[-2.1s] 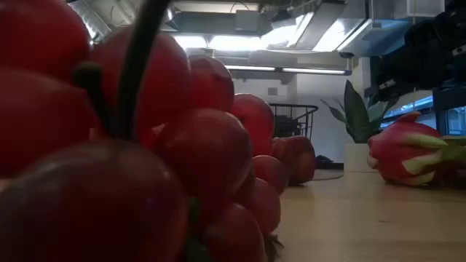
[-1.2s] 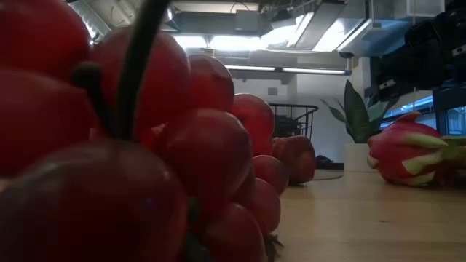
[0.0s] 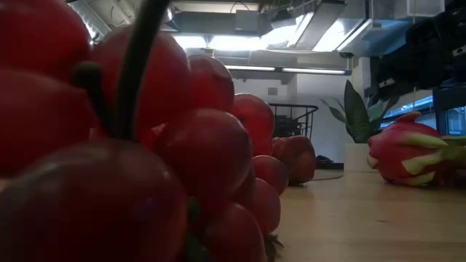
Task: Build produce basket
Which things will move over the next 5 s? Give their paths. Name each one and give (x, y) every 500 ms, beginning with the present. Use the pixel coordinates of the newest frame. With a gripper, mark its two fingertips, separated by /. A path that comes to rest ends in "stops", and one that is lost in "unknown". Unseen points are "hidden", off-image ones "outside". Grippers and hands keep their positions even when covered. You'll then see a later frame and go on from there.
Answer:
robot's left gripper: (123, 56)/(122, 56) (123, 56)/(122, 55) (123, 56)/(122, 56) (121, 19)/(121, 17) (122, 18)/(122, 17) (107, 34)/(107, 33) (105, 35)/(105, 33) stops
robot's right gripper: (380, 63)/(379, 64) (361, 57)/(361, 57) (353, 35)/(353, 35) (337, 29)/(337, 29) (332, 34)/(332, 34) (349, 43)/(349, 43) (349, 45)/(355, 54) (394, 55)/(404, 62) (394, 78)/(407, 80) (402, 104)/(416, 103) (403, 116)/(416, 114)

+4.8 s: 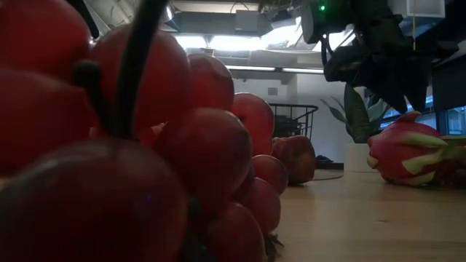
pink dragon fruit: (411, 152) (408, 152) (412, 153) (389, 120) (365, 87) (297, 59) (265, 65) (263, 93) (240, 84) (226, 95) (219, 99)
robot's left gripper: (105, 32)/(104, 30) (105, 32)/(104, 30) (105, 32)/(104, 30) (105, 32)/(104, 30) (105, 32)/(104, 30) (106, 32)/(105, 30) (112, 26)/(111, 24) (128, 32)/(128, 31) (133, 37)/(133, 36) (133, 42)/(133, 41) (133, 42)/(133, 41)
robot's right gripper: (402, 113)/(415, 112) (399, 117)/(412, 115) (407, 125)/(420, 124) (401, 124)/(401, 124) (387, 65)/(387, 65) (306, 30)/(306, 30) (275, 35)/(275, 35) (268, 76)/(268, 76) (239, 59)/(239, 59) (226, 74)/(226, 74) (219, 77)/(219, 77)

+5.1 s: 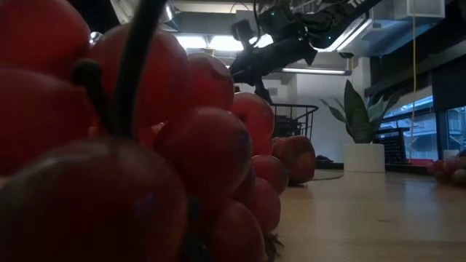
robot's left gripper: (133, 42)/(133, 41) (133, 41)/(134, 41) (133, 41)/(134, 41) (133, 41)/(134, 41) (133, 42)/(134, 41) (133, 42)/(133, 41) (133, 42)/(133, 41) (132, 41)/(132, 39) (131, 51)/(133, 49) (77, 78)/(80, 76) (76, 81)/(79, 79)
robot's right gripper: (217, 81)/(217, 81) (213, 108)/(213, 108) (212, 124)/(212, 124) (212, 124)/(213, 126) (213, 124)/(216, 129) (212, 100)/(215, 106) (222, 51)/(223, 56) (253, 31)/(252, 36) (287, 13)/(283, 19) outside/(320, 2) outside/(339, 8)

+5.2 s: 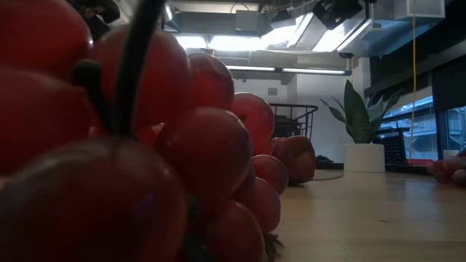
robot's left gripper: (76, 81)/(79, 79) (76, 81)/(80, 79) (76, 81)/(80, 79) (70, 84)/(74, 83) (58, 95)/(84, 89) (49, 116)/(90, 112) (55, 132)/(96, 133) (53, 156)/(95, 154) (54, 160)/(95, 158) (52, 160)/(93, 158) (63, 160)/(97, 157)
robot's right gripper: (340, 8)/(331, 15) (330, 18)/(323, 24) stops

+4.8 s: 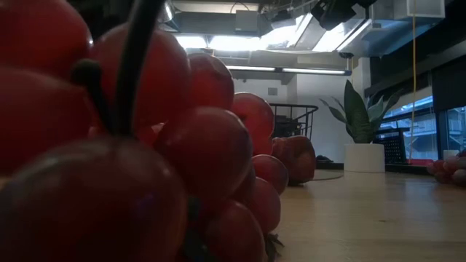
robot's left gripper: (56, 160)/(95, 158) (70, 157)/(103, 153) (139, 100)/(161, 81) (191, 54)/(209, 36) (198, 70)/(216, 59) (206, 94)/(222, 90) (206, 98)/(221, 94) (204, 114)/(220, 113) (203, 126)/(218, 127) (202, 128)/(218, 128) (202, 131)/(217, 129)
robot's right gripper: (329, 18)/(322, 24) (329, 18)/(322, 24) (329, 17)/(322, 23) (318, 14)/(312, 19) (301, 28)/(300, 31) (298, 29)/(297, 32) (301, 24)/(298, 26) (305, 16)/(301, 19) stops

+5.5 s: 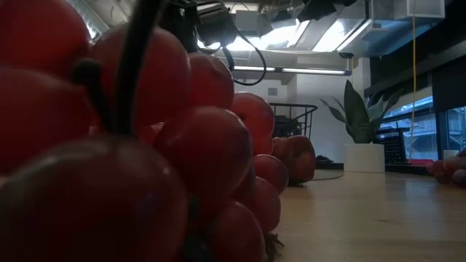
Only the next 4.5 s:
robot's left gripper: (201, 132)/(218, 129) (200, 128)/(218, 125) (205, 87)/(223, 83) (196, 52)/(214, 40) (126, 21)/(153, 0) outside outside outside outside outside
robot's right gripper: (305, 14)/(300, 18) (305, 14)/(300, 18) (305, 14)/(300, 18) (305, 14)/(300, 18) (304, 14)/(299, 17) outside outside (254, 18)/(251, 26) (241, 90)/(237, 94) (229, 109)/(227, 111)

